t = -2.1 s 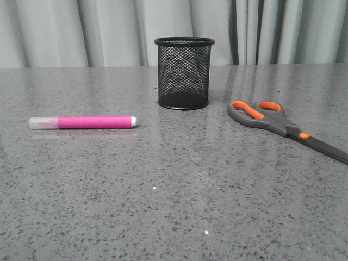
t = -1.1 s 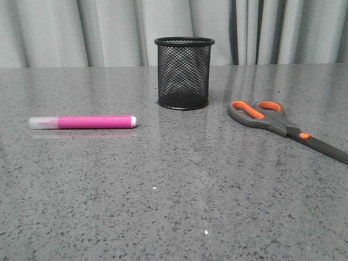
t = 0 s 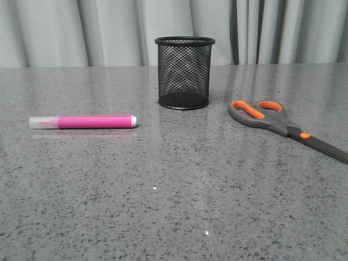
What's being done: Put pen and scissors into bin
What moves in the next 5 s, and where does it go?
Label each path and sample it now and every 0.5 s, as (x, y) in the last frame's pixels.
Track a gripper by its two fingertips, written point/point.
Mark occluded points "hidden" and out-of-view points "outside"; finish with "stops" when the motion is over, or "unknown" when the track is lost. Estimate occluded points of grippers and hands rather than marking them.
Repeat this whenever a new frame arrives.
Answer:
pink pen: (83, 122) (83, 122) (83, 122) (83, 122) (83, 122) (79, 122) hidden (200, 28) (196, 40) (189, 58) (188, 62)
robot's left gripper: outside outside outside (58, 87)/(59, 96) (106, 122)/(102, 136) (99, 132)/(97, 136) outside (219, 2)/(224, 1) (224, 36)/(229, 36) outside outside

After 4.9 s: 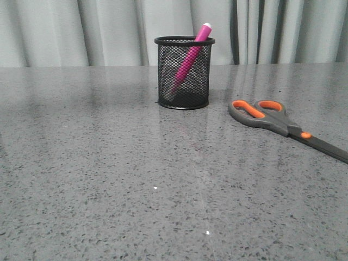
grey and orange scissors: (286, 128) (286, 128) (286, 128) (286, 128) (285, 128) (279, 126) (299, 39) (242, 14) (193, 16) (187, 27) (182, 35)
robot's right gripper: outside outside (340, 80)/outside (284, 114)/(308, 106) (277, 138)/(300, 129) (274, 139)/(284, 133) (273, 16)/(286, 14) outside outside (175, 7)/(188, 7) (170, 25)/(183, 24)

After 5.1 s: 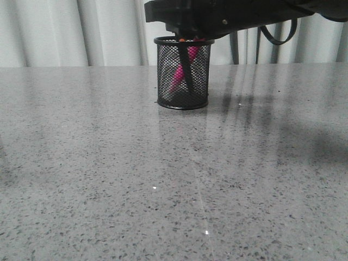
grey and orange scissors: (181, 37) (172, 45) stops
robot's right gripper: (169, 25)/(182, 24) (166, 13)/(188, 12) outside outside stops

